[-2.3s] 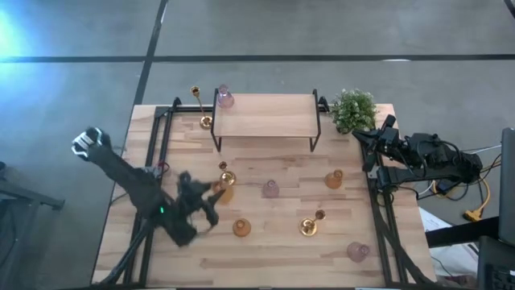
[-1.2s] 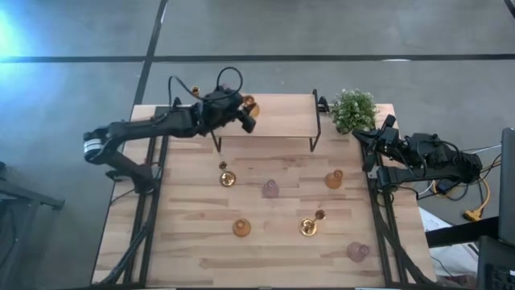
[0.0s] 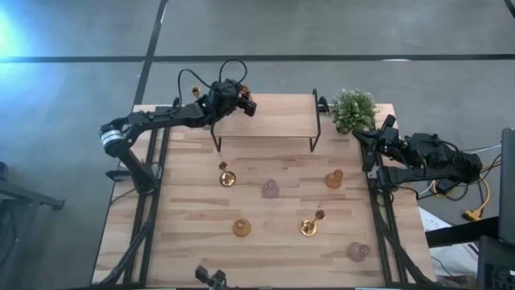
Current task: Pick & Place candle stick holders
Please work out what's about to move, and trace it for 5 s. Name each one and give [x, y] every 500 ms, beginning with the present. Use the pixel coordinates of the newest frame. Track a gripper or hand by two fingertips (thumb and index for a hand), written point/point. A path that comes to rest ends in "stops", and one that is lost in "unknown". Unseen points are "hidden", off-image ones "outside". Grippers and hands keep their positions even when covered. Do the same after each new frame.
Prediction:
robot's left gripper: [242, 87]/[248, 91] [241, 87]/[247, 91] [240, 87]/[247, 91] [240, 87]/[248, 90] [241, 85]/[248, 89] [239, 84]/[250, 90] [240, 83]/[252, 89] [240, 81]/[252, 88] [242, 76]/[254, 83] [247, 61]/[260, 70] [266, 103]/[269, 107]

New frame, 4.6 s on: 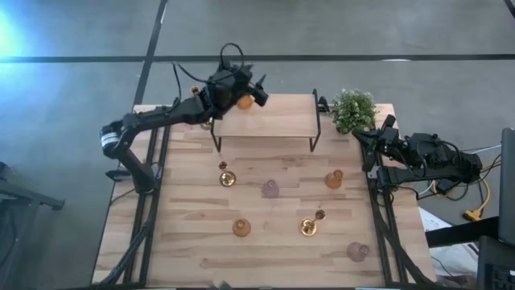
robot's left gripper: [253, 66]/[265, 75] [267, 109]/[268, 111] [256, 102]/[257, 102] [253, 92]/[253, 92] [249, 89]/[250, 89] [248, 88]/[248, 88] [265, 94]/[265, 94] [258, 147]/[258, 147] [258, 178]/[257, 181] [270, 173]/[267, 187] [268, 177]/[265, 191]

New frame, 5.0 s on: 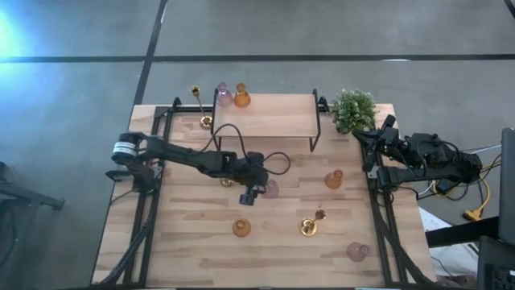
purple glass vase: [270, 189] [270, 189] [270, 189] [271, 184] [273, 162] [273, 111] hidden hidden hidden hidden hidden
robot's left gripper: [268, 177]/[265, 191] [275, 179]/[273, 192] [279, 181]/[277, 194] [278, 182]/[277, 190] [285, 153]/[287, 161] [265, 91]/[271, 97] [263, 89]/[270, 93] [262, 87]/[268, 91] stops

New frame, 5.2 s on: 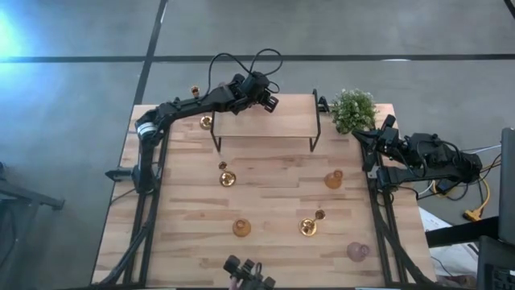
robot's left gripper: [258, 85]/[265, 89] [259, 85]/[265, 89] [258, 85]/[265, 89] [257, 84]/[264, 89] [257, 84]/[264, 89] [258, 84]/[265, 89] [259, 85]/[265, 89] [258, 84]/[266, 90] [257, 84]/[267, 90] [259, 82]/[268, 89] [260, 74]/[269, 82]

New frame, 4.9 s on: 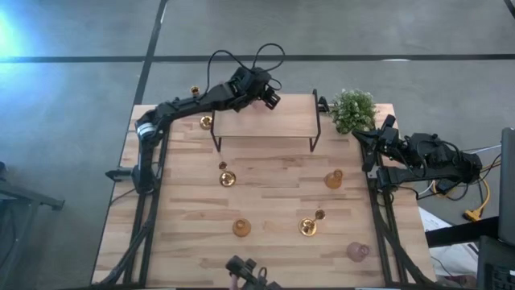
hand on the left: [239, 287]/[234, 275] outside outside outside outside [194, 287]/[192, 275] [196, 284]/[196, 270] [198, 282]/[200, 265] stops
robot's left gripper: [260, 77]/[269, 85] [276, 75]/[284, 84] [279, 95]/[280, 95] [236, 64]/[236, 64] [234, 77]/[234, 77] [236, 82]/[236, 87] [239, 87]/[239, 93] stops

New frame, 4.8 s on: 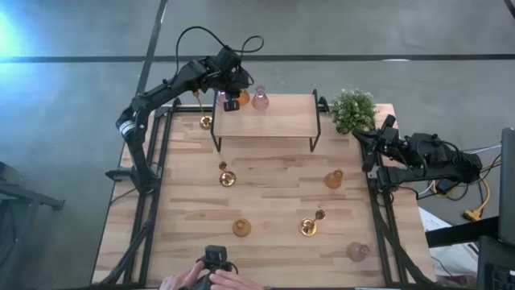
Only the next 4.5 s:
hand on the left: [199, 279]/[201, 262] [200, 280]/[202, 265] outside outside outside outside [244, 288]/[241, 284] outside outside outside
robot's left gripper: [240, 85]/[240, 91] [240, 87]/[241, 92] [240, 88]/[240, 93] [246, 76]/[247, 82] [278, 97]/[280, 103] [272, 93]/[274, 95] [271, 92]/[271, 92] [268, 89]/[269, 90] [270, 91]/[270, 91] [281, 94]/[281, 94]

